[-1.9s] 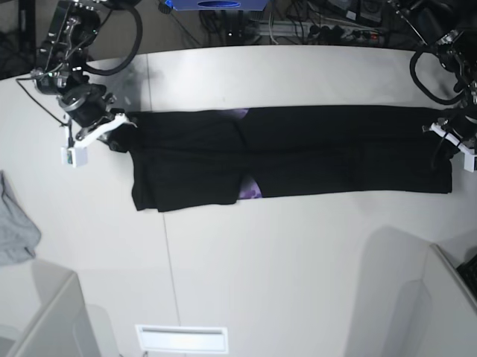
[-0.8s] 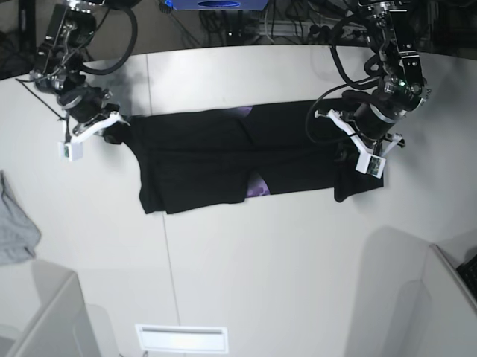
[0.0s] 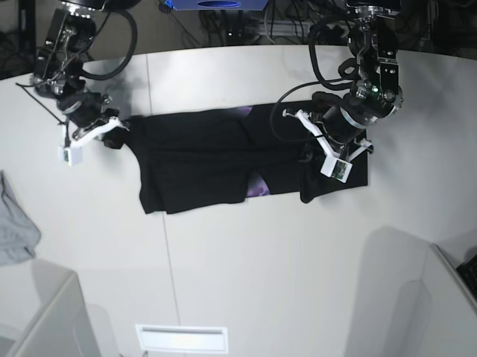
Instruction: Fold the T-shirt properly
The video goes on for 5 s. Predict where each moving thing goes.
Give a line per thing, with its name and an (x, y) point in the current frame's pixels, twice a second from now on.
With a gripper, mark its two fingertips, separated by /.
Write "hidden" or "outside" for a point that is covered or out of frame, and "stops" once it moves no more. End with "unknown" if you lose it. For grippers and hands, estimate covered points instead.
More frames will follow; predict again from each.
robot's left gripper: (300, 160)/(297, 159) (295, 159)/(292, 157) (293, 158)/(290, 157) (293, 158)/(290, 157) (294, 159)/(289, 156) (294, 168)/(273, 159) (312, 180)/(291, 173) (421, 140)/(421, 140) (435, 115)/(435, 115) (442, 119)/(442, 119) (441, 118)/(441, 118)
robot's right gripper: (117, 152)/(116, 152) (117, 151)/(117, 151) (117, 151)/(117, 151) (117, 151)/(117, 151) (117, 151)/(117, 151) (118, 151)/(118, 151) (118, 150)/(118, 150) (117, 171)/(117, 171) (133, 192)/(112, 183) (137, 184)/(120, 173) (173, 173)/(155, 164)

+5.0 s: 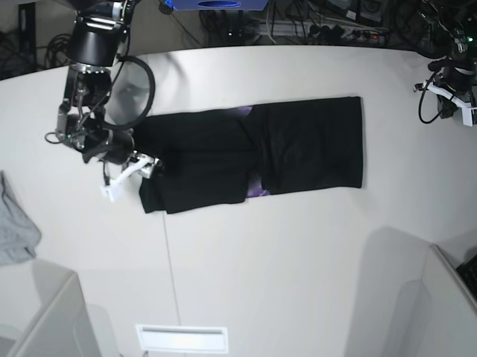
black printed T-shirt: (245, 152) (245, 152) (237, 153) (246, 154) (251, 158) (249, 165) (248, 169) (254, 167) (261, 164) (262, 163) (267, 163)
robot's left gripper: (441, 118)/(441, 118) (441, 118)/(441, 118) (401, 121)/(400, 121) (354, 140)/(354, 140) (335, 147)/(335, 147) (304, 153)/(304, 153) (302, 157)/(302, 157) (303, 150)/(303, 150) (337, 139)/(337, 139) (378, 129)/(378, 129) (381, 128)/(381, 128)
robot's right gripper: (170, 173)/(152, 164) (170, 170)/(161, 166) (155, 168)/(153, 167) (173, 176)/(170, 176) (194, 187)/(191, 187) (197, 205)/(194, 205) (222, 195)/(219, 196) (242, 190)/(239, 191) (266, 180)/(263, 180) (286, 172)/(283, 172) (287, 179)/(284, 180)

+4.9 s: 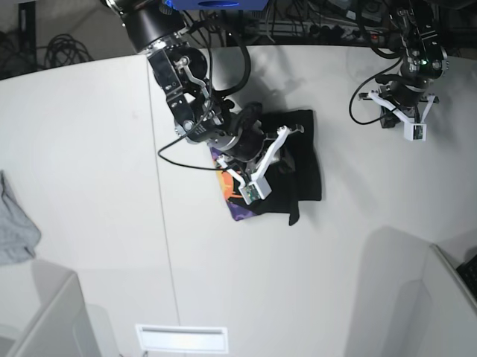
robot's left gripper: (382, 128)/(381, 128) (381, 124)/(381, 124) (382, 124)/(382, 124) (400, 124)/(399, 124) (422, 123)/(422, 123) (422, 123)/(421, 123) (403, 125)/(403, 125) (386, 145)/(386, 145) (389, 147)/(362, 153) (336, 160)/(309, 165) (317, 162)/(302, 166)
robot's right gripper: (290, 174)/(287, 175) (279, 179)/(276, 179) (276, 172)/(273, 173) (293, 168)/(268, 171) (328, 159)/(304, 170) (306, 183)/(281, 196) (292, 136)/(292, 136) (282, 146)/(282, 146) (237, 161)/(236, 161) (236, 152)/(235, 152) (227, 154)/(227, 154)

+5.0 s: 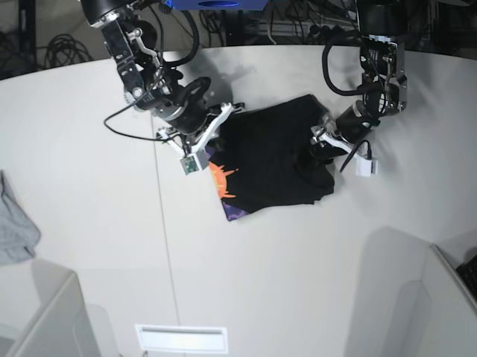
black printed T-shirt: (270, 158) (271, 156) (267, 145) (264, 134) (259, 132) (254, 131) (248, 130) (242, 130) stops
robot's left gripper: (317, 162)/(302, 166) (313, 157)/(309, 157) (302, 158)/(298, 156) (285, 160)/(283, 157) (268, 162)/(268, 158) (234, 158)/(235, 154) (230, 162)/(231, 158) (225, 209)/(234, 169) (248, 287)/(229, 250) (349, 208)/(349, 208) (360, 144)/(360, 144)
robot's right gripper: (227, 154)/(227, 154) (165, 159)/(164, 159) (133, 134)/(133, 134) (105, 122)/(105, 122) (96, 118)/(95, 118) (98, 119)/(98, 118) (98, 122)/(98, 122) (99, 121)/(98, 121) (99, 122)/(98, 122) (106, 147)/(106, 147) (101, 121)/(100, 121)

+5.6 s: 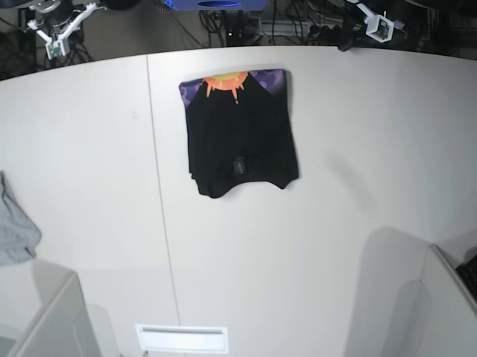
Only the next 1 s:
robot's left gripper: (344, 51)/(344, 51) (330, 1)/(330, 1) outside
robot's right gripper: (79, 47)/(79, 47) outside outside

